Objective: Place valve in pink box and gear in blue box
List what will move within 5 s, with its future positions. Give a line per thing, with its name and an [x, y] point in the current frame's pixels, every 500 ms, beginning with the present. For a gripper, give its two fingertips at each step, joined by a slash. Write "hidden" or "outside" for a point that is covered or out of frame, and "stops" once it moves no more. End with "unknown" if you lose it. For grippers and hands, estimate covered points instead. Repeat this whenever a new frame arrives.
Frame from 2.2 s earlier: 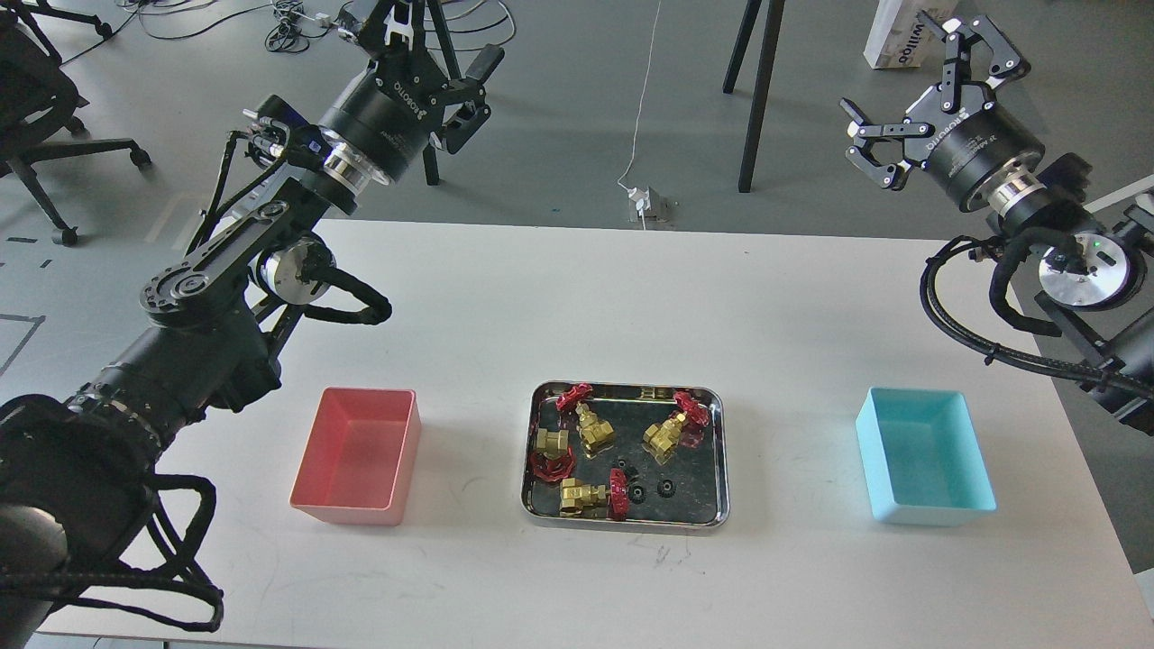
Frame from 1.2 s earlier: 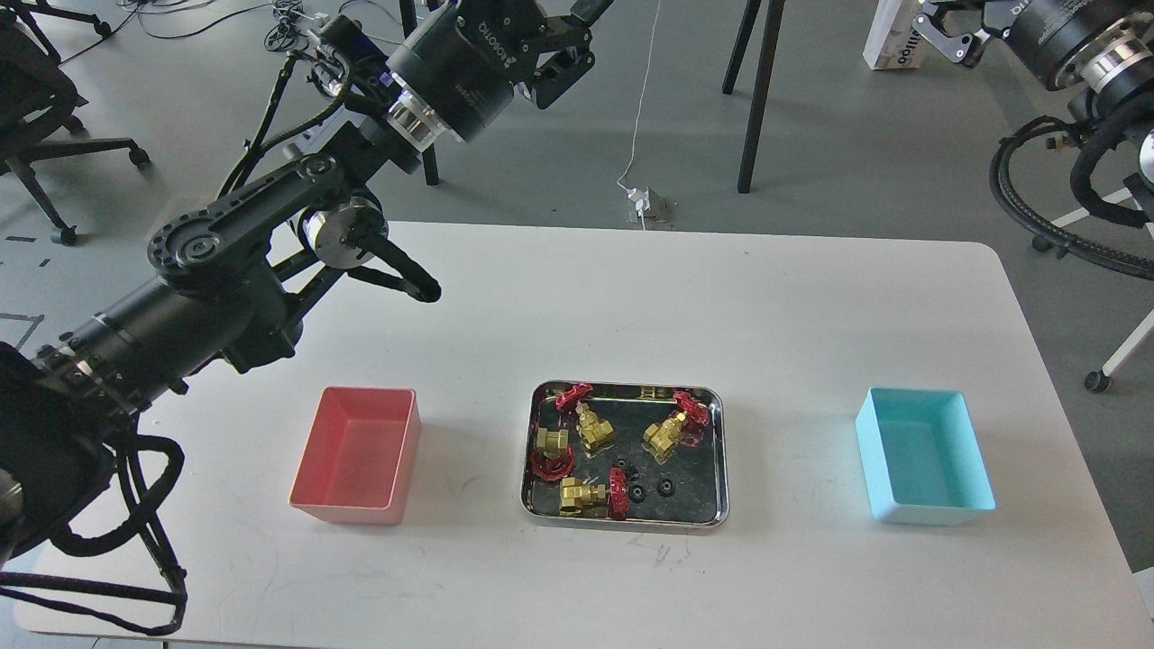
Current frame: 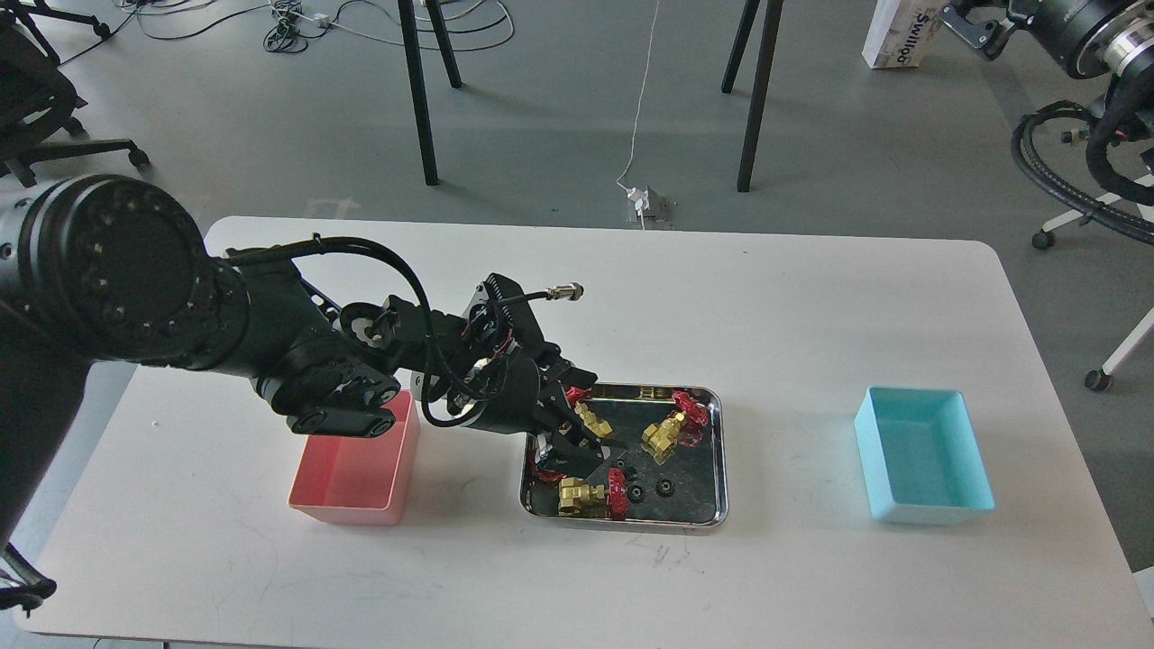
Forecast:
brass valve with red handwheel: [552, 454] hidden [552, 454] [552, 454] [553, 449] [544, 406] [460, 356] [362, 381] [341, 431] [359, 439] [341, 462]
robot's left gripper: [610, 444]/[580, 383] [578, 469]/[551, 413] [563, 468]/[545, 427] [548, 459]/[537, 431] [545, 447]/[540, 433] [541, 425]/[536, 415] [442, 309]/[435, 300] [342, 407]/[334, 398] [332, 431]/[324, 422] [354, 440]/[341, 424] [369, 430]/[342, 400]
robot's right gripper: outside outside outside outside/[920, 2] outside/[920, 3] outside/[923, 8] outside outside outside outside outside/[867, 0]

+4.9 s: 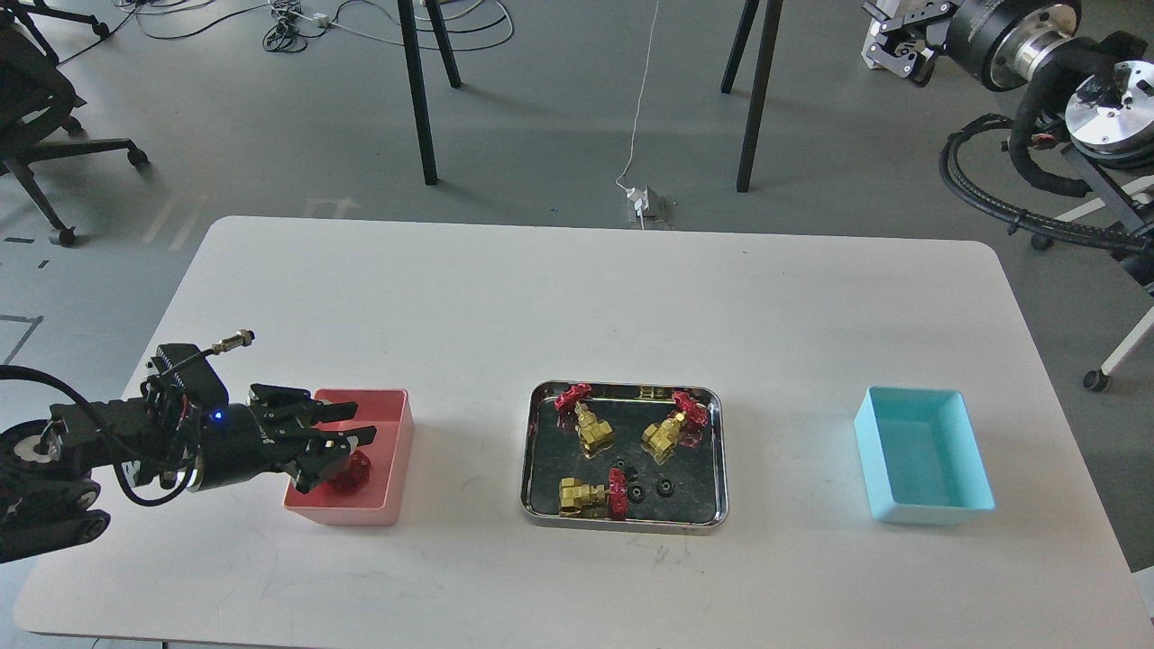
robot's left gripper: [363, 438]/[338, 410] [436, 165]/[406, 176] outside outside/[637, 59] [569, 6]/[643, 90] [572, 9]/[645, 93] [572, 14]/[645, 98] [570, 22]/[642, 105] [570, 26]/[642, 108] [568, 35]/[638, 116] [569, 37]/[639, 118]
robot's right gripper: outside/[866, 1] outside/[831, 88] [695, 342]/[755, 326] [689, 481]/[718, 443] [667, 488]/[692, 450] [667, 504]/[691, 471] [646, 505]/[669, 472] [651, 502]/[673, 470] [648, 491]/[669, 461] [649, 495]/[671, 465] [661, 508]/[681, 478]

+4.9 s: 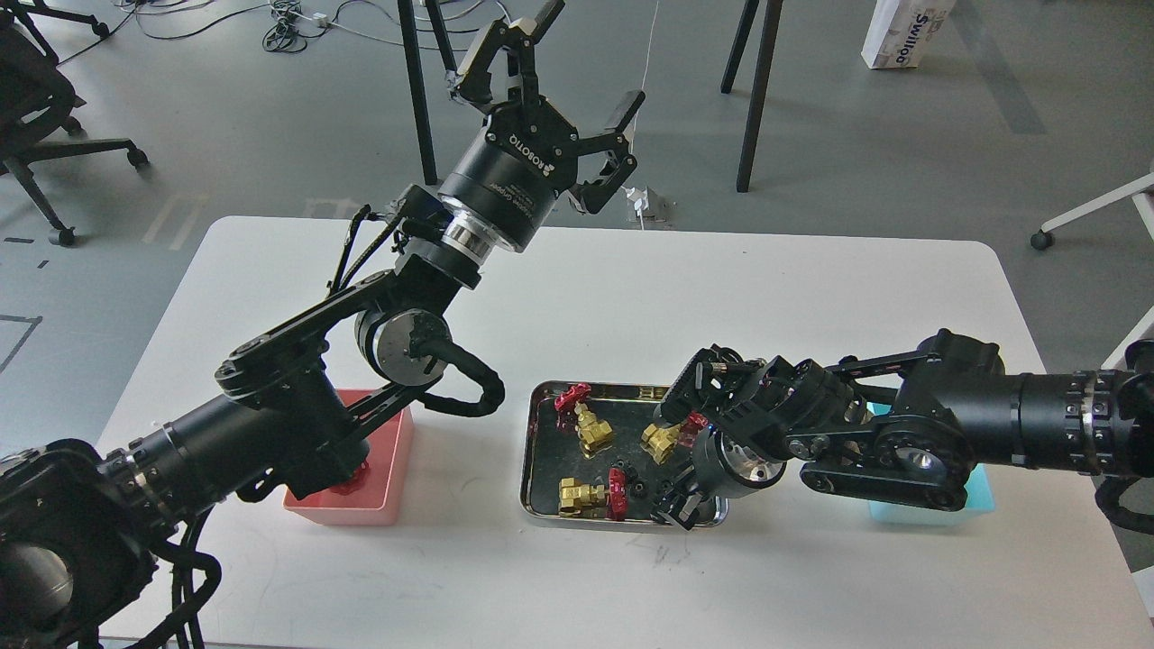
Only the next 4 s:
small black gear: [665, 487] [665, 487] [667, 490] [660, 492] [651, 494] [804, 333] [912, 458] [905, 454] [921, 460]
robot's left gripper: [569, 37]/[639, 118] [565, 41]/[635, 121] [571, 45]/[640, 125] [567, 50]/[636, 129] [571, 55]/[638, 132] [581, 61]/[646, 139] [600, 72]/[664, 149] [588, 66]/[653, 143] outside
robot's right gripper: [659, 507]/[679, 476] [668, 505]/[687, 478] [668, 496]/[687, 469] [661, 493]/[669, 482] [658, 470]/[658, 469] [800, 334]/[800, 334] [912, 466]/[915, 468] [896, 413]/[956, 442] outside/[927, 60]

